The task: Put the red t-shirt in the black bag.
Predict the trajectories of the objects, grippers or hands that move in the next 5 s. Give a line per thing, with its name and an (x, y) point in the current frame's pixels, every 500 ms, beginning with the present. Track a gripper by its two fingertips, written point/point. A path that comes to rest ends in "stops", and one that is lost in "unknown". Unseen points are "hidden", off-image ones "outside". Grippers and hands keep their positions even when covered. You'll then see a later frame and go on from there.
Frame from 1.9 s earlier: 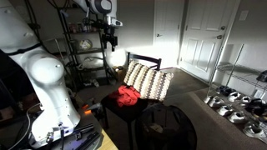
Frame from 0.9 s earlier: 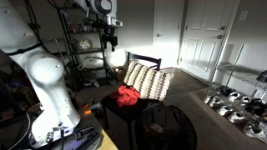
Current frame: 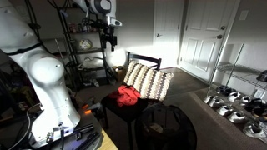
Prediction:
gripper: (113, 51)/(106, 49) (107, 51)/(98, 50) (113, 58)/(105, 59) (121, 66)/(114, 66) (122, 67)/(115, 66) (122, 69)/(115, 69) (123, 77)/(117, 76) (126, 83)/(119, 82) (128, 88)/(121, 86) (127, 90)/(121, 88) (127, 90)/(125, 89)

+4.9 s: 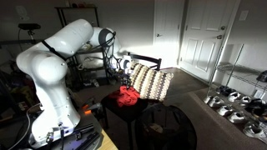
red t-shirt: (126, 96) (127, 95) (127, 93) (127, 91) (128, 90) (129, 90) (129, 90) (129, 90) (131, 89) (142, 86) (154, 84)
gripper: (127, 90)/(124, 89) (129, 89)/(128, 89) (129, 83)/(129, 83) (131, 75)/(131, 75) (134, 73)/(134, 73) (137, 75)/(137, 75) (137, 75)/(137, 75) (137, 75)/(136, 75) (140, 73)/(140, 73) (154, 66)/(154, 65) (160, 55)/(160, 54)

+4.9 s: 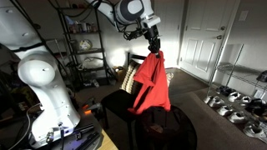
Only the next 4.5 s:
red t-shirt: (153, 85) (155, 83) (158, 79) (162, 73) (169, 76) (163, 79) (153, 80) (154, 81) (159, 83) (159, 119)
gripper: (159, 58)/(160, 58) (162, 44)/(162, 43) (160, 39)/(160, 39) (165, 29)/(166, 28) (173, 24)/(173, 23) (163, 33)/(163, 32) (156, 42)/(157, 41) (159, 43)/(160, 42) (164, 41)/(164, 41) (161, 44)/(166, 39)

